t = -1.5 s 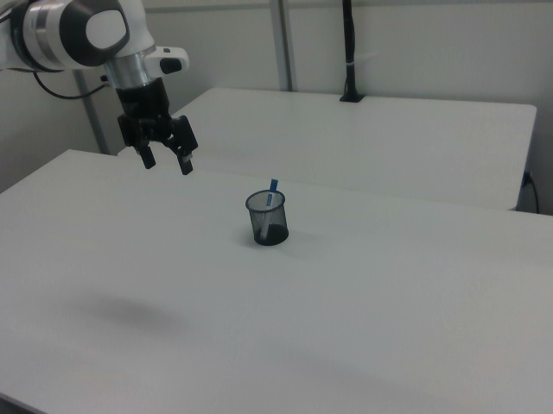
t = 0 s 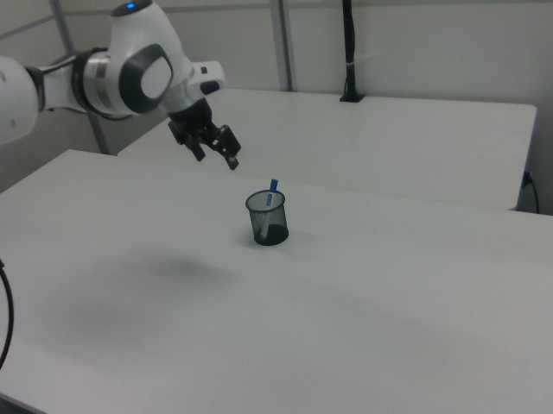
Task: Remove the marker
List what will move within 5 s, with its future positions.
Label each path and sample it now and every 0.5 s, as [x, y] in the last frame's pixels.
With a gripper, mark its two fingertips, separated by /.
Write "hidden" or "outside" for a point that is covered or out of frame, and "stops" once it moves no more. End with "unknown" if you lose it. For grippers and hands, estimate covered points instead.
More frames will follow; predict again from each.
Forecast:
blue and white marker: [269, 210] [269, 210] [269, 210] [266, 206] [255, 193] [244, 179] [226, 180] [192, 212] [187, 237] [186, 242] [186, 242]
gripper: [234, 166]/[204, 158] [272, 167]/[244, 159] [284, 183]/[262, 178] [282, 187]/[272, 185] [282, 182]/[277, 181] [278, 120]/[272, 118] [236, 154]/[231, 153] [208, 190]/[202, 189] [198, 209]/[190, 208] [210, 179]/[183, 174] [204, 169]/[175, 163]

